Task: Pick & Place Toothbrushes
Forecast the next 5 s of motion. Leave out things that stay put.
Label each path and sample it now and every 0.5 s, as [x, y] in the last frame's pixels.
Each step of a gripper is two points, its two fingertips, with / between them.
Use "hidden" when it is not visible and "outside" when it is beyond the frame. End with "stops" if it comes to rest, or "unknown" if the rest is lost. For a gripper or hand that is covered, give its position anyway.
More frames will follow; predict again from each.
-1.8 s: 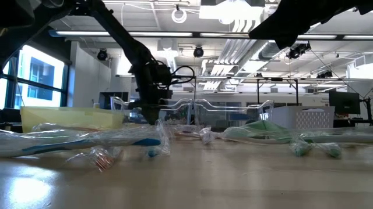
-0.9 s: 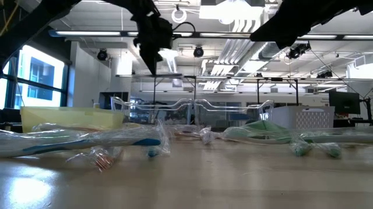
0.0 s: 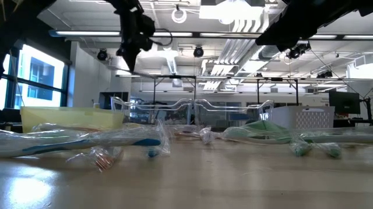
wrapped blue toothbrush: [132, 72] [138, 85] [134, 71] [112, 69] [88, 86] [80, 99] hidden hidden hidden hidden hidden
robot's left gripper: [130, 71]/[130, 71] [134, 83]/[134, 83] [137, 67]/[137, 67] [111, 62]/[111, 62] [85, 90]/[85, 90] [80, 97]/[80, 97] [79, 97]/[82, 97] [89, 93]/[92, 94] [105, 90]/[105, 91] [107, 66]/[103, 65] [101, 54]/[94, 53]
robot's right gripper: [258, 42]/[258, 42] [257, 40]/[257, 40] [255, 37]/[255, 37] [255, 38]/[255, 38] [255, 37]/[255, 38] [255, 38]/[255, 38] [256, 38]/[256, 38] [256, 38]/[256, 38] [253, 32]/[253, 32] stops

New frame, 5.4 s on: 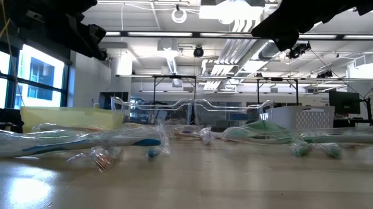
wrapped orange toothbrush: [82, 131] [82, 131] [82, 131] [82, 131] [82, 131] [82, 131] [82, 132] [82, 132] [82, 132] [84, 133] [100, 119]
robot's left gripper: [100, 58]/[93, 56] [100, 77]/[93, 77] [91, 115]/[82, 116] [88, 124]/[81, 124] [100, 121]/[96, 121] [103, 126]/[99, 126] [106, 129]/[97, 128] [87, 132]/[80, 130] [82, 132]/[76, 130] [80, 132]/[78, 131] [84, 120]/[84, 120]

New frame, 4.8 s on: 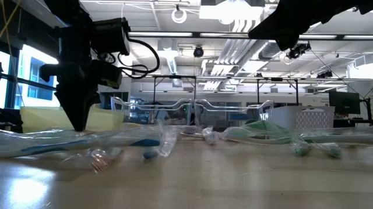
wrapped orange toothbrush: [86, 134] [115, 102] [153, 52] [153, 64] [156, 90] [158, 111] [158, 119] [160, 120] [164, 120] stops
robot's left gripper: [79, 131]/[79, 131] [102, 95]/[102, 95] [137, 51]/[137, 51] [139, 61]/[139, 61] [149, 88]/[149, 88] [151, 110]/[151, 110] [149, 117]/[149, 117] [149, 117]/[149, 118] [156, 114]/[157, 115] [159, 113]/[159, 114] [171, 83]/[171, 84]

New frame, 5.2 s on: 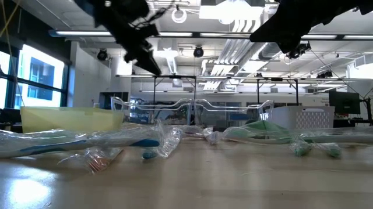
robot's left gripper: [159, 74]/[158, 74] [123, 38]/[121, 39] [102, 20]/[99, 21] [101, 22]/[99, 23] [101, 22]/[99, 23] [101, 22]/[99, 23] [100, 27]/[97, 28] [98, 32]/[95, 33] [97, 29]/[94, 29] [94, 37]/[91, 37] [92, 42]/[88, 42]

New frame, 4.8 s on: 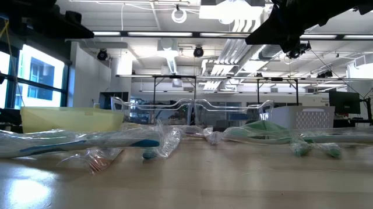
robot's left gripper: [94, 38]/[91, 38] [92, 42]/[89, 42] [92, 43]/[88, 43] [98, 49]/[96, 48] [89, 73]/[89, 73] [83, 84]/[83, 84] [75, 94]/[75, 94] [68, 106]/[68, 106] [73, 108]/[73, 108] [84, 105]/[84, 104] [85, 116]/[85, 116]
robot's right gripper: [247, 41]/[247, 41] [247, 41]/[247, 41] [247, 41]/[247, 41] [246, 40]/[246, 40] [246, 40]/[246, 40] [246, 40]/[246, 40] [246, 40]/[246, 40] [247, 41]/[247, 41] [247, 41]/[247, 41] [247, 42]/[247, 42] [245, 49]/[245, 49]

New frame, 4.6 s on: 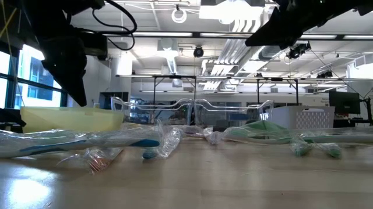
wrapped green toothbrush: [82, 139] [82, 139] [82, 140] [83, 140] [85, 135] [98, 106] [136, 42] [151, 15] [169, 5] [184, 5] [193, 6]
robot's left gripper: [84, 105]/[84, 104] [82, 120]/[81, 120] [77, 134]/[77, 136] [75, 138]/[74, 141] [76, 133]/[76, 133] [82, 105]/[82, 105] [120, 52]/[120, 52] [152, 19]/[152, 19] [173, 5]/[173, 5] [186, 5]/[186, 5] [194, 4]/[194, 4]
robot's right gripper: [247, 43]/[247, 43] [245, 49]/[245, 49] [244, 47]/[244, 47] [244, 47]/[244, 47] [244, 47]/[244, 47] [244, 47]/[244, 47] [243, 45]/[243, 45] outside outside outside outside

